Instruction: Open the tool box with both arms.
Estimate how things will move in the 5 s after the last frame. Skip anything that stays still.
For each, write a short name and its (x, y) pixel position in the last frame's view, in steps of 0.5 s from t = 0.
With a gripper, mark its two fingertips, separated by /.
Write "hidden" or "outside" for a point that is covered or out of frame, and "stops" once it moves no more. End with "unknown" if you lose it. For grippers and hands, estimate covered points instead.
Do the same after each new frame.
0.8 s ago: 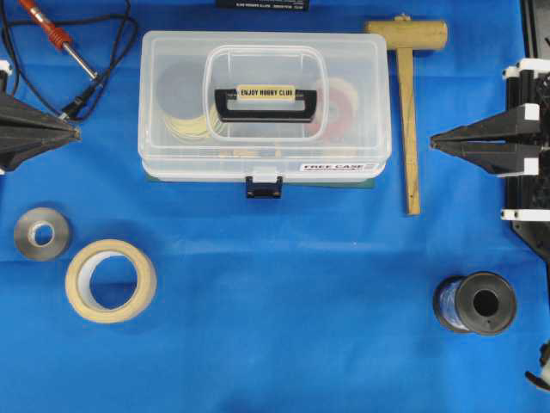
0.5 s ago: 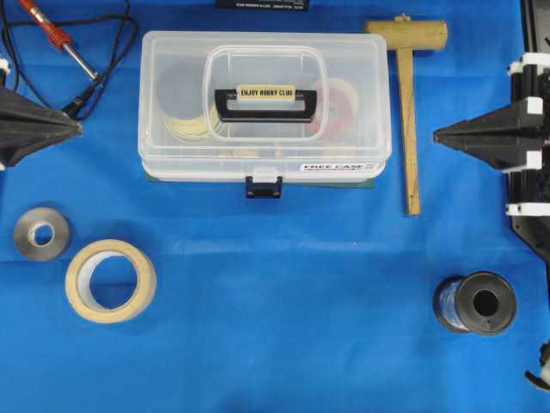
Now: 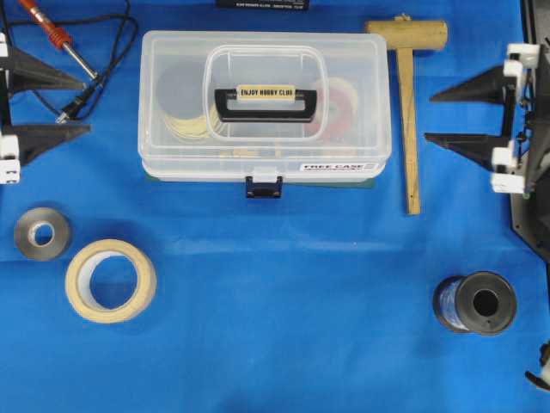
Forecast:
clear plastic tool box: (265, 107) (265, 107) (265, 105) (265, 103) (264, 99) (264, 95) (263, 91) stops
robot's left gripper: (74, 83)/(79, 131) (98, 88)/(108, 148) (134, 90)/(145, 146) (134, 87)/(145, 144) (120, 57)/(136, 115) (115, 39)/(133, 97) (107, 5)/(131, 60) outside/(128, 25) outside outside outside
robot's right gripper: (431, 143)/(438, 92) (416, 147)/(432, 92) (386, 140)/(401, 85) (381, 138)/(396, 83) (390, 121)/(406, 61) (395, 111)/(412, 49) (397, 80)/(419, 19) (395, 45)/outside (397, 6)/outside outside outside

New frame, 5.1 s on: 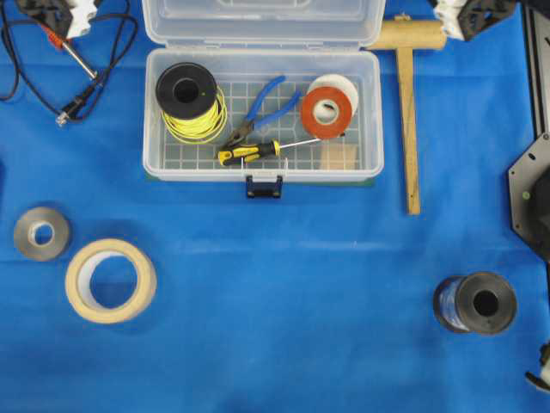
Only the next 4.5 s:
robot's left gripper: outside outside (124, 4)/(147, 63) (149, 85)/(154, 152) (84, 88)/(87, 158) (48, 106)/(48, 172) stops
robot's right gripper: outside outside (385, 57)/(411, 1) (370, 156)/(376, 88) (445, 158)/(452, 89) (454, 170)/(461, 107) (450, 173)/(457, 111) (451, 173)/(457, 111) (451, 174)/(457, 111) (451, 178)/(456, 115)

